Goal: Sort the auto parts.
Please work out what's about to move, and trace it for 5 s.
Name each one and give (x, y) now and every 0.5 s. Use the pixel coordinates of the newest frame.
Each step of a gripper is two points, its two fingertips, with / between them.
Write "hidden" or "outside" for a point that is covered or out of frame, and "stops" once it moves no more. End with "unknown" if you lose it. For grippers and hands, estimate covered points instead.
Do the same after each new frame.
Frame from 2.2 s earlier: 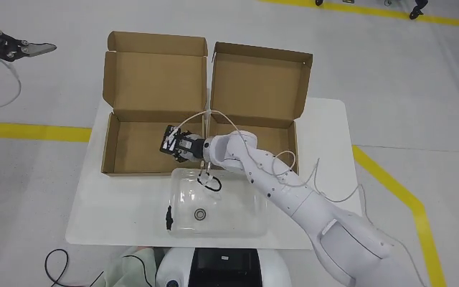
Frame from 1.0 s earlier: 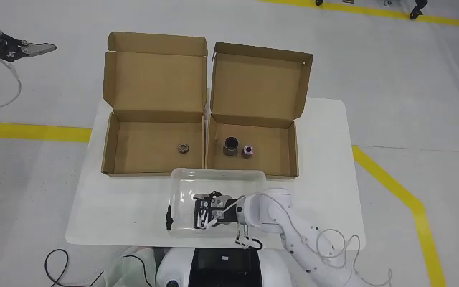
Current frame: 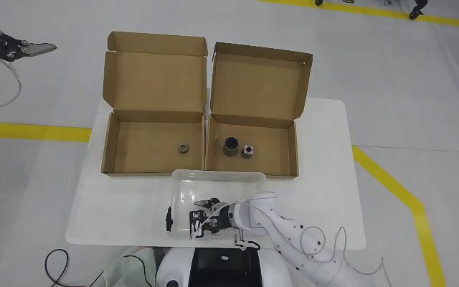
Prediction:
metal roller bearing: hidden hidden hidden (196, 181) (201, 163) (205, 144) (210, 129) (208, 128) (204, 140) (200, 148) (194, 151)
right gripper: (194, 203)/(195, 220) (194, 193)/(194, 209) (194, 184)/(192, 198) (194, 174)/(191, 187) (199, 153)/(194, 170) (203, 133)/(197, 153) (208, 114)/(201, 139) (206, 113)/(199, 138) (202, 127)/(196, 149) (197, 136)/(193, 156) (192, 141)/(188, 158)

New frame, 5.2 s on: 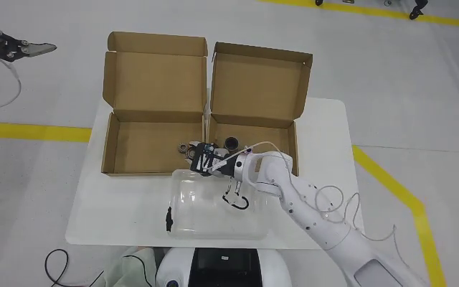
metal roller bearing: (192, 153) hidden hidden hidden hidden hidden (183, 146) stops
right gripper: (189, 143)/(186, 159) (185, 142)/(180, 156) (183, 140)/(179, 153) (183, 138)/(178, 151) (181, 135)/(175, 151) (169, 128)/(162, 150) (189, 128)/(176, 158) (229, 130)/(202, 169) (266, 139)/(233, 173) (299, 153)/(259, 181) (326, 169)/(281, 191)

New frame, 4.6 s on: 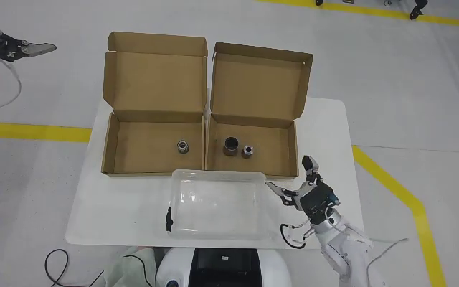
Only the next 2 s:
right gripper: (306, 156)/(265, 182) (331, 172)/(285, 193) (339, 179)/(291, 197) stops

